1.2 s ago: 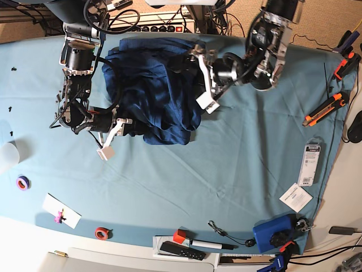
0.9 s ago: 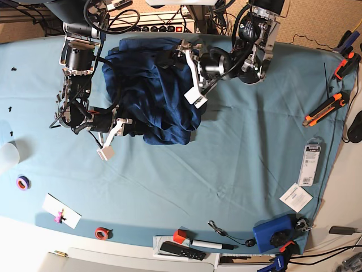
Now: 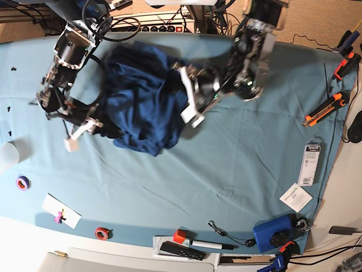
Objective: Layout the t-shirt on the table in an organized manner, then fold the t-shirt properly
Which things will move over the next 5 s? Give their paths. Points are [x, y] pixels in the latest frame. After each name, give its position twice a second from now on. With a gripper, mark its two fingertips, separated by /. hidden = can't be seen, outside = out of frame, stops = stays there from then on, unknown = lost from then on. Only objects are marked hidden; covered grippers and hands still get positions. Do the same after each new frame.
dark blue t-shirt: [144, 97] [124, 90] [104, 83] [84, 76] [88, 82] [89, 84] [92, 87] [93, 89] stops
robot's left gripper: [168, 94]/[166, 92] [124, 104]/[122, 103] [123, 111]/[121, 109] [115, 99]/[113, 97] [111, 118]/[110, 116] [110, 119]/[109, 117] [119, 134]/[111, 119] [113, 159]/[107, 145] [89, 96]/[89, 96] [110, 124]/[110, 123] [122, 145]/[122, 145]
robot's right gripper: [121, 131]/[119, 131] [88, 112]/[87, 111] [45, 78]/[45, 77] [44, 76]/[43, 75] [50, 74]/[50, 73] [53, 78]/[53, 77] [43, 96]/[40, 92] [19, 102]/[18, 100] [50, 100]/[50, 100] [82, 97]/[82, 97] [70, 95]/[70, 95]

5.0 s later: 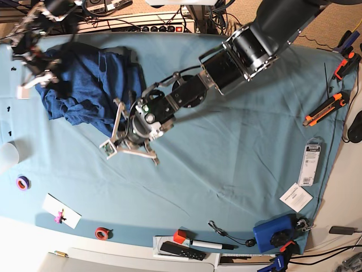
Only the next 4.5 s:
robot's left gripper: [122, 145]/[122, 145] [126, 181]/[126, 180] [249, 192]/[249, 192] [281, 169]/[281, 169] [266, 111]/[266, 111] [255, 57]/[255, 57] [253, 15]/[253, 14] [289, 0]/[289, 0] outside [253, 26]/[253, 26]
robot's right gripper: [70, 95]/[70, 95] [8, 120]/[8, 119] outside outside [4, 97]/[3, 97] [32, 48]/[31, 47] [46, 14]/[46, 14] outside outside [146, 17]/[146, 17]

